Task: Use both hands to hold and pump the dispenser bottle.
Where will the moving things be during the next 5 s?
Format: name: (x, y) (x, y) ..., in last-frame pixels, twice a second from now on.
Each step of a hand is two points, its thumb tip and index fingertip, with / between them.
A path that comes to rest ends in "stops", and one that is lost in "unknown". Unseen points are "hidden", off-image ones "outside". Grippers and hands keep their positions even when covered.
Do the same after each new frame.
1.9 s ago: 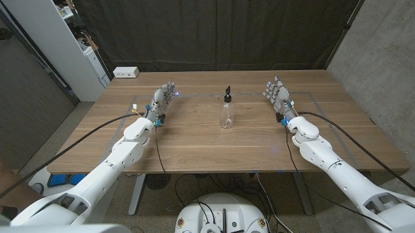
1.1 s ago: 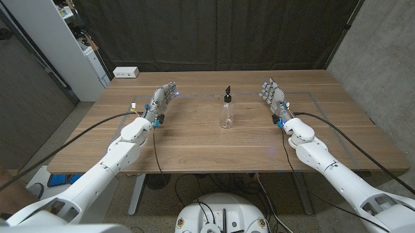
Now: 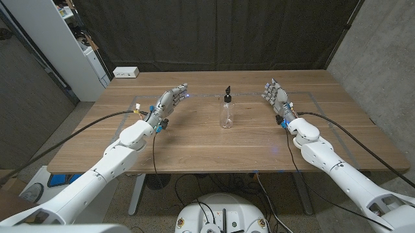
left robot hand: (185, 88)/(186, 83) (193, 90)/(195, 85) (203, 95)/(205, 88) (207, 102)/(209, 90) (210, 108)/(213, 93) (213, 112)/(216, 95) (217, 115)/(219, 97) (220, 116)/(222, 99) (223, 118)/(224, 101) (226, 119)/(225, 102) (227, 119)/(226, 103)

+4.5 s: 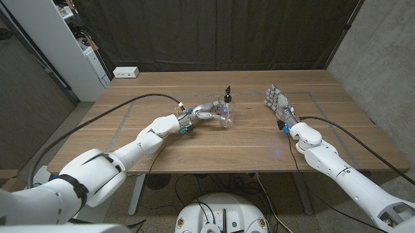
clear pump bottle with black top: (227, 111) (227, 111) (227, 111) (229, 111) (230, 111) (230, 109) (228, 107) (228, 105) (229, 104) (231, 104) (233, 106)
left robot hand: (226, 119)/(225, 102) (227, 119)/(226, 103) (229, 120)/(226, 103) (230, 119)/(227, 104) (230, 119)/(228, 103) (230, 116)/(227, 100) (229, 115)/(228, 99) (229, 113)/(228, 97) (230, 111)/(229, 96) (233, 112)/(231, 97) (234, 112)/(232, 98)
right robot hand: (275, 93)/(273, 85) (275, 94)/(273, 85) (276, 94)/(274, 86) (277, 95)/(275, 87) (278, 95)/(276, 87) (278, 95)/(276, 86) (274, 96)/(274, 84) (270, 95)/(269, 81) (265, 83)/(262, 78) (256, 77)/(260, 73) (250, 76)/(257, 68)

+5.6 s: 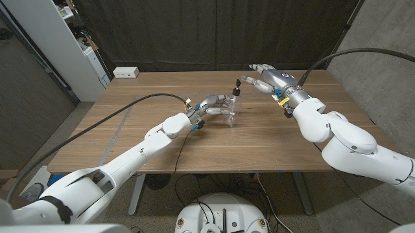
right robot hand: (241, 77)/(250, 66) (234, 79)/(242, 68) (230, 84)/(238, 74) (230, 89)/(238, 79) (231, 92)/(238, 81) (231, 94)/(238, 82) (232, 96)/(239, 83) (232, 97)/(240, 85) (232, 98)/(240, 86) stops

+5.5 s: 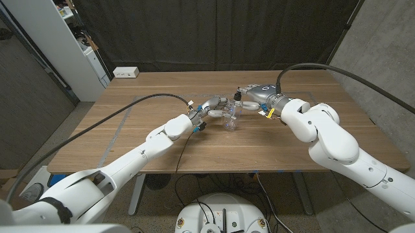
right robot hand: (230, 102)/(238, 90) (230, 102)/(237, 90) (231, 100)/(238, 87) (233, 99)/(240, 87) (233, 100)/(241, 87) (234, 99)/(241, 86) (235, 98)/(241, 85) (236, 95)/(242, 84) (236, 91)/(243, 82) (241, 86)/(247, 78) (247, 81)/(254, 76)

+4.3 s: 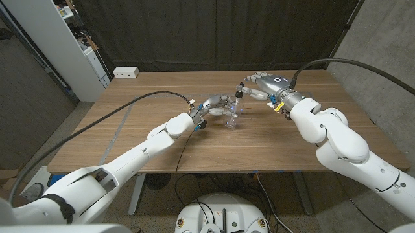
clear pump bottle with black top: (234, 110) (232, 107) (230, 104) stops
left robot hand: (237, 116)/(233, 100) (235, 113)/(230, 97) (233, 110)/(227, 94) (231, 108)/(225, 93) (230, 108)/(225, 95) stops
right robot hand: (238, 87)/(244, 79) (244, 83)/(251, 77) (254, 80)/(256, 76) (265, 79)/(261, 76) (272, 87)/(268, 73) (272, 89)/(274, 72) stops

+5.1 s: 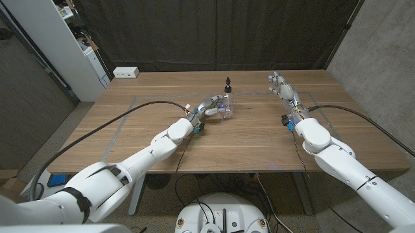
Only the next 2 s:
left robot hand: (229, 110)/(224, 97) (228, 110)/(224, 96) (226, 108)/(220, 93) (223, 104)/(216, 90) (219, 101)/(213, 89)

